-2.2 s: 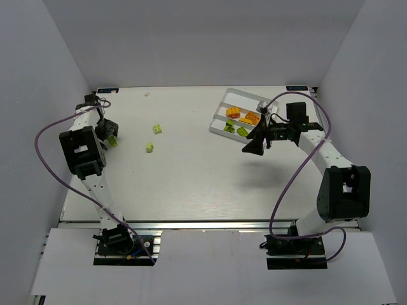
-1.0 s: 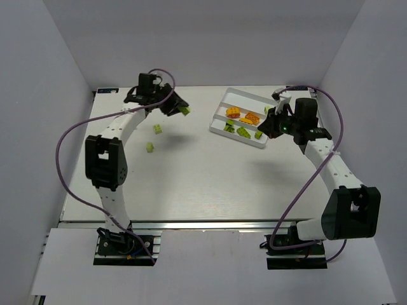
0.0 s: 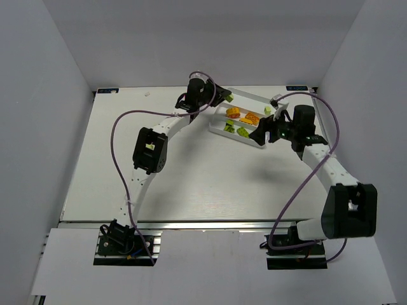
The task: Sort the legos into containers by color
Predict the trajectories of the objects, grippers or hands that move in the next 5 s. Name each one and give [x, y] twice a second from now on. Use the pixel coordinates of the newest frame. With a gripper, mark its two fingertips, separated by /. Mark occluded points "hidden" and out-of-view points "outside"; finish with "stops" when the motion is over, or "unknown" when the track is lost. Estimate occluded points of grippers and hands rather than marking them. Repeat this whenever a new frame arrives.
lime green lego brick: [228, 98] [230, 101] hidden hidden hidden [242, 102] hidden hidden [259, 108] stops
left gripper: [231, 93]/[225, 101] [233, 95]/[226, 105] [234, 102]/[227, 110] [235, 104]/[228, 112] [234, 101]/[226, 111] [230, 94]/[220, 108] [196, 108]/[174, 125] [172, 133]/[140, 147] [169, 145]/[139, 153] [158, 144]/[138, 149] [158, 146]/[148, 148]
right gripper: [249, 135]/[260, 145] [240, 106]/[253, 114] [230, 107]/[243, 115] [229, 109]/[238, 115] [231, 108]/[239, 113] [238, 106]/[245, 111] [248, 103]/[254, 110] [250, 95]/[257, 111] [258, 104]/[264, 113] [254, 117]/[249, 127] [253, 123]/[248, 132]

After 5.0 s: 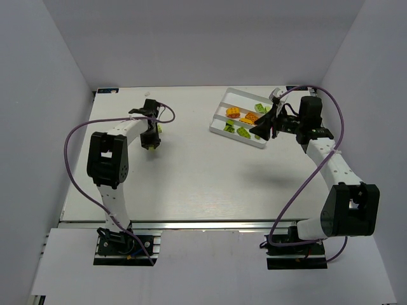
small lime green lego brick: [151, 147] [188, 126] [218, 123] [225, 124] [226, 125] [234, 115] [242, 105] hidden [251, 107] stops
left gripper: [156, 147]/[146, 149] [190, 125]/[185, 131] [217, 121]/[214, 128] [224, 124]/[220, 130] [225, 125]/[221, 131] [210, 109]/[200, 119] [186, 111]/[168, 121] [175, 121]/[151, 129] [172, 123]/[147, 128] [165, 123]/[148, 130] [164, 128]/[154, 132]
right gripper: [254, 123]/[249, 131] [239, 137]/[235, 154] [230, 120]/[223, 141] [227, 118]/[222, 134] [226, 121]/[223, 132] [235, 112]/[233, 121] [241, 99]/[242, 111] [242, 96]/[247, 111] [255, 103]/[262, 111] [255, 107]/[268, 119] [254, 111]/[267, 122]

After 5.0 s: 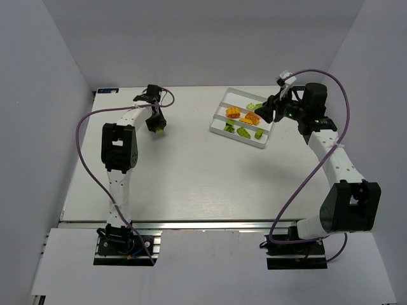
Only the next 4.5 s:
lime green lego brick: [159, 130] [187, 126] [220, 120] [224, 120] [225, 118] [229, 113] [232, 109] hidden [247, 100] [247, 100]
left gripper: [164, 128]/[154, 132] [191, 124]/[182, 130] [222, 118]/[215, 127] [225, 118]/[219, 127] [224, 117]/[218, 127] [219, 112]/[215, 126] [211, 117]/[205, 132] [194, 142]/[180, 154] [189, 149]/[173, 161] [185, 149]/[168, 159]
right gripper: [254, 111]/[266, 122] [247, 115]/[240, 132] [233, 115]/[228, 134] [228, 110]/[222, 131] [227, 110]/[220, 130] [232, 106]/[224, 121] [237, 99]/[231, 111] [240, 86]/[245, 101] [240, 90]/[246, 106] [247, 92]/[255, 100]

